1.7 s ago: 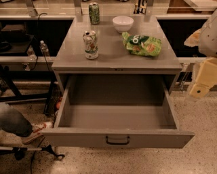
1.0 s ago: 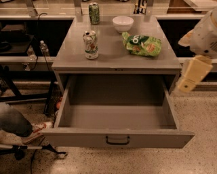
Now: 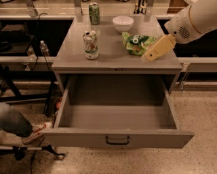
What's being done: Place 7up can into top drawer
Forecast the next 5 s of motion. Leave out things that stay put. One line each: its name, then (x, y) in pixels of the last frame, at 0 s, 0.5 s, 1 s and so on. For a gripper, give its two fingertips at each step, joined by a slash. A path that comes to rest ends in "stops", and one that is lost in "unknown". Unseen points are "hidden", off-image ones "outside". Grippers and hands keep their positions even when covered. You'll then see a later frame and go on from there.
white and green 7up can: (91, 45) (91, 45) (91, 45) (91, 45) (91, 45) (91, 45) (91, 45) (89, 46) (87, 46) (90, 45) (100, 48)
robot gripper: (144, 59)/(165, 25) (131, 61)/(153, 26) (118, 63)/(141, 27) (105, 61)/(129, 29) (92, 59)/(117, 31) (81, 58)/(106, 33) (78, 56)/(101, 34) (78, 52)/(94, 36) (80, 49)/(90, 39) (83, 48)/(93, 37) (94, 51)/(104, 39)

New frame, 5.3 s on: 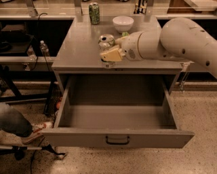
white and green 7up can: (107, 51) (112, 60) (111, 64) (112, 68) (114, 78) (115, 88) (116, 91) (116, 93) (115, 97) (115, 98) (114, 97)
robot gripper: (101, 55)/(111, 42) (106, 64)/(115, 51) (105, 68)/(115, 54) (106, 72)/(116, 58) (108, 82)/(117, 69) (110, 92)/(119, 79) (111, 96)/(120, 84) (111, 97)/(120, 86) (110, 100)/(118, 90) (109, 100)/(118, 91) (107, 99)/(117, 91)

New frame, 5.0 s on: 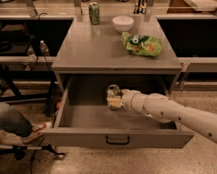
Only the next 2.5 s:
white and green 7up can: (114, 97) (113, 97) (115, 96) (116, 96) (117, 97) (118, 99)
robot gripper: (107, 99)/(117, 91) (107, 99)/(117, 91) (108, 98)/(118, 91) (108, 98)/(122, 89) (106, 102)/(129, 87) (105, 104)/(134, 85)

